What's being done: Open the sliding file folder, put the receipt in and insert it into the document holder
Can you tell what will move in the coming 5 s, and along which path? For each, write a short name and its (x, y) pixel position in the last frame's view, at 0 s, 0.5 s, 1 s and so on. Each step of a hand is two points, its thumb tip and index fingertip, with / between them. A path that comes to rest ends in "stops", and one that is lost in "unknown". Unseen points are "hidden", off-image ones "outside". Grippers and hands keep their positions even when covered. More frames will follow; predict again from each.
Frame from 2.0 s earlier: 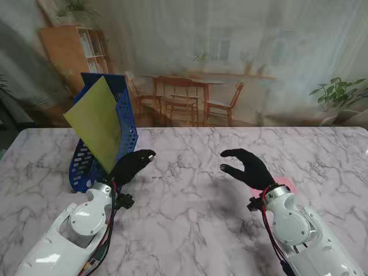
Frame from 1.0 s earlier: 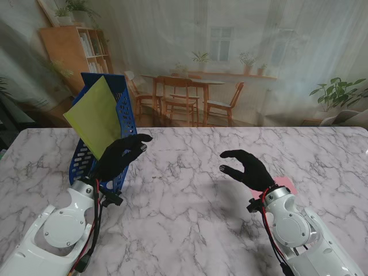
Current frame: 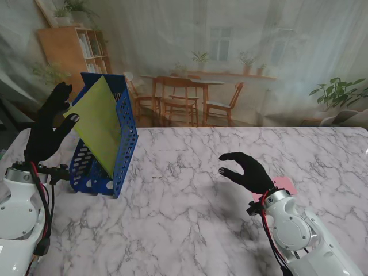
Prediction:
yellow sliding file folder: (100, 124) (100, 124) (100, 124) (100, 124) (102, 125) (103, 125) (102, 119) (98, 106) (104, 89) (135, 85) (171, 111)
left hand: (78, 117)/(71, 87) (62, 115)/(52, 96) (70, 122)/(62, 109) (79, 127)/(70, 116) (91, 124)/(83, 117) (100, 126)/(92, 122) (100, 124)/(94, 121) (93, 113)/(90, 110) (90, 95)/(91, 92) (110, 84)/(115, 81) (148, 104)/(153, 102)
right hand: (219, 170)/(219, 158) (218, 171)/(218, 159) (217, 171)/(217, 159) (217, 171)/(217, 159) (218, 170)/(218, 159) (218, 170)/(219, 159) (218, 170)/(219, 159) (218, 170)/(218, 160) (218, 170)/(219, 160) (220, 169)/(221, 154) (222, 170)/(226, 148)

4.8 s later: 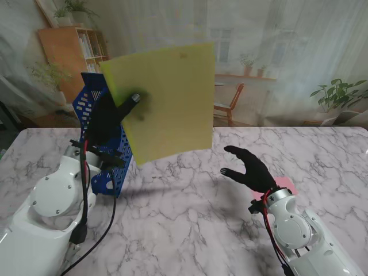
yellow sliding file folder: (163, 101) (184, 126) (205, 152) (212, 159) (215, 164) (218, 166) (221, 164) (227, 158) (226, 155) (223, 152) (221, 150)
left hand: (139, 96)/(144, 94) (163, 116)/(168, 114) (186, 136)/(192, 135) (192, 141)/(197, 140) (195, 143)/(200, 143) (198, 145)/(203, 144) (196, 144)/(200, 142) (187, 140)/(191, 135) (184, 138)/(188, 133) (182, 137)/(186, 133) (180, 135)/(184, 132)
right hand: (221, 170)/(224, 148) (225, 171)/(230, 148) (229, 171)/(235, 147) (230, 171)/(235, 155) (228, 170)/(233, 162) (228, 168)/(231, 163) (231, 166)/(232, 162) (237, 163)/(238, 159) (236, 160)/(238, 156) (235, 156)/(236, 153) (233, 153)/(234, 150)

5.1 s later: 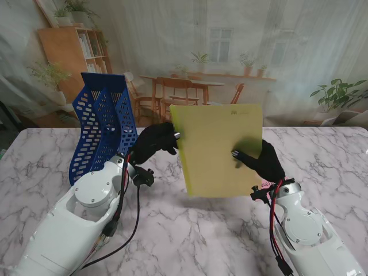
yellow sliding file folder: (220, 150) (220, 147) (223, 147) (222, 136) (220, 119) (219, 117) (222, 121) (220, 121) (224, 125) (226, 131) (226, 136)
left hand: (179, 135)/(183, 132) (184, 141)/(186, 137) (189, 145)/(190, 141) (196, 149)/(196, 146) (203, 154)/(201, 150) (201, 152)/(199, 148) (197, 140)/(187, 125) (197, 136)/(190, 125) (200, 134)/(196, 130) (200, 130)/(195, 124) (202, 131)/(197, 125)
right hand: (232, 152)/(234, 150) (233, 143)/(235, 140) (235, 139)/(237, 137) (237, 130)/(240, 127) (238, 116)/(241, 113) (239, 117)/(241, 116) (240, 121)/(243, 118) (237, 122)/(240, 119) (241, 126)/(241, 122) (246, 146)/(242, 131) (252, 169)/(244, 142)

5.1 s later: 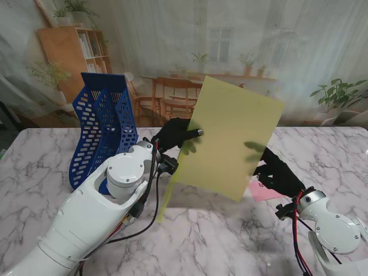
yellow sliding file folder: (225, 137) (226, 140) (227, 143) (230, 151) (229, 158) (221, 166) (217, 179) (215, 188) (212, 189) stops
left hand: (202, 132)/(197, 125) (203, 133)/(198, 126) (205, 134)/(199, 128) (208, 137)/(202, 132) (207, 146)/(202, 141) (200, 158)/(196, 154) (187, 170)/(187, 168) (178, 167)/(178, 161) (208, 174)/(216, 157) (219, 171)/(238, 160) (229, 174)/(244, 168)
right hand: (254, 174)/(244, 144) (250, 178)/(242, 145) (245, 181)/(240, 147) (242, 173)/(238, 153) (242, 164)/(241, 158) (239, 167)/(238, 164) (237, 175)/(235, 173) (237, 181)/(235, 178) (236, 182)/(233, 179) stops

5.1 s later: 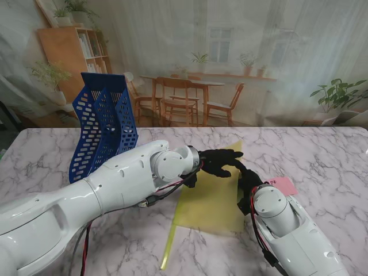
yellow sliding file folder: (212, 190) (210, 190) (210, 190) (210, 190) (209, 191) (208, 191) (206, 191) (187, 195) (186, 192) (193, 190) (201, 189)
left hand: (231, 175)/(244, 170) (223, 181)/(233, 178) (214, 182)/(222, 181) (210, 181)/(223, 181) (212, 181)/(219, 182) (208, 176)/(212, 177) (191, 174)/(196, 174) (191, 175)/(194, 175) (194, 171)/(197, 171) (199, 167)/(202, 167) (203, 162)/(206, 162)
right hand: (235, 183)/(232, 180) (232, 184)/(231, 181) (228, 185)/(230, 181) (228, 185)/(230, 181) (228, 185)/(229, 181) (228, 185)/(230, 181) (229, 186)/(227, 182) (231, 182)/(229, 176) (237, 174)/(237, 168) (249, 175)/(254, 164) (260, 183)/(273, 163)

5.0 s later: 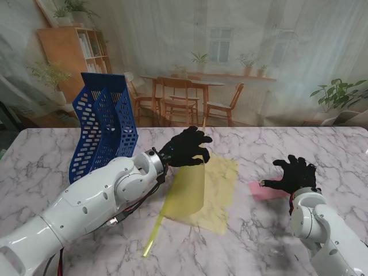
yellow sliding file folder: (201, 189) (205, 189) (205, 189) (205, 189) (205, 189) (204, 189) (204, 189) (205, 189) (209, 190) (212, 192) (212, 193)
pink paper receipt: (272, 189) (272, 189) (272, 189) (272, 187) (275, 184) (271, 180) (261, 176) (243, 179) (229, 183) (223, 185) (218, 187)
left hand: (203, 162)/(206, 162) (205, 161)/(208, 160) (205, 160)/(208, 160) (205, 160)/(208, 160) (205, 162)/(209, 160) (206, 162)/(209, 160) (206, 162)/(210, 161) (208, 162)/(211, 161) (211, 163)/(214, 162) (214, 164)/(216, 163) (215, 165)/(218, 164)
right hand: (260, 183)/(273, 163) (272, 187)/(284, 171) (277, 189)/(289, 175) (277, 190)/(288, 178) (281, 187)/(287, 177) (275, 181)/(281, 174) (260, 176)/(267, 170) (243, 179)/(250, 172) (232, 182)/(238, 175) (229, 183)/(235, 178) (225, 185)/(231, 179)

